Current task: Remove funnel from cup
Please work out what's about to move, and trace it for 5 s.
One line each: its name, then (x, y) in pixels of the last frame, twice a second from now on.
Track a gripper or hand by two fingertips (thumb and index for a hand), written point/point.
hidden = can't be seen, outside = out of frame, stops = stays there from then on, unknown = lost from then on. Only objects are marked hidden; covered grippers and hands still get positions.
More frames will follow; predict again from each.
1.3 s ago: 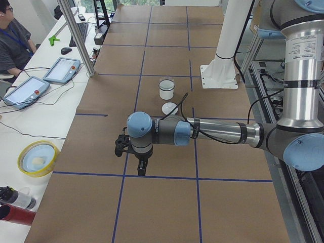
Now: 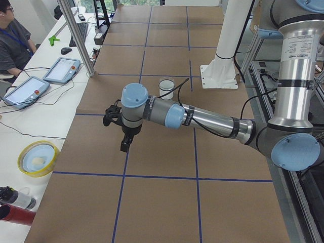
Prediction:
clear glass funnel: (167, 84) (167, 84) (167, 84) (167, 84) (167, 84) (167, 84) (167, 83) (166, 79) (166, 75) (158, 73) (139, 70)
robot's left gripper: (127, 150)/(134, 134) (108, 127)/(116, 111) (124, 104)/(130, 90) (140, 85)/(141, 73) (154, 78)/(154, 68) (162, 82)/(162, 73) (164, 83)/(164, 76) (165, 80)/(165, 79) (167, 75)/(167, 75) (160, 62)/(160, 62) (136, 61)/(136, 60)

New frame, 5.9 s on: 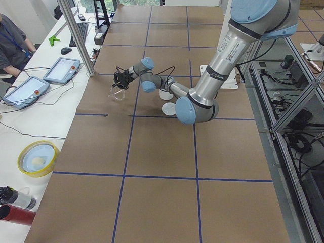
robot's left gripper: (114, 87)/(114, 86) (115, 90)/(114, 88) (118, 88)/(113, 79) (132, 88)/(130, 75) (149, 96)/(148, 84) (161, 99)/(162, 88) (166, 105)/(168, 95) (168, 109)/(170, 100) (169, 109)/(171, 101) stops

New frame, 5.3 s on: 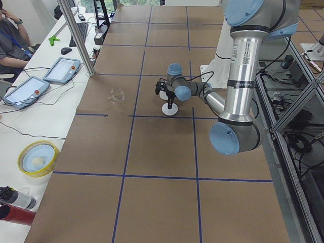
white round lid: (170, 108) (170, 108) (169, 104) (166, 91) (164, 84) (162, 83) (163, 83) (166, 84) stops
robot's left gripper: (170, 109)/(171, 103) (170, 108)/(171, 104) (171, 105)/(171, 101) (168, 93)/(169, 89) (163, 81)/(163, 77) (162, 82)/(162, 78) (164, 82)/(164, 79) (166, 82)/(166, 79) (167, 83)/(167, 80) stops

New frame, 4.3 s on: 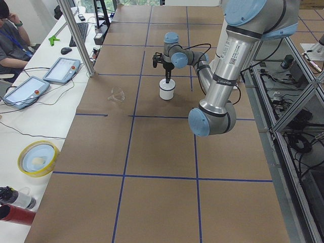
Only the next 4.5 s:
person's hand with wristwatch: (7, 19)/(6, 15) (8, 19)/(6, 15) (8, 19)/(7, 15) (11, 19)/(11, 15) (16, 18)/(19, 15) (22, 18)/(27, 16) (24, 17)/(29, 14) (23, 15)/(27, 11) (26, 19)/(29, 15) (35, 32)/(40, 31)
robot's left gripper: (168, 83)/(168, 80) (168, 84)/(168, 81) (168, 86)/(168, 80) (163, 82)/(164, 73) (145, 91)/(150, 81) (132, 131)/(140, 118) (137, 171)/(143, 154) (140, 176)/(145, 158) stops

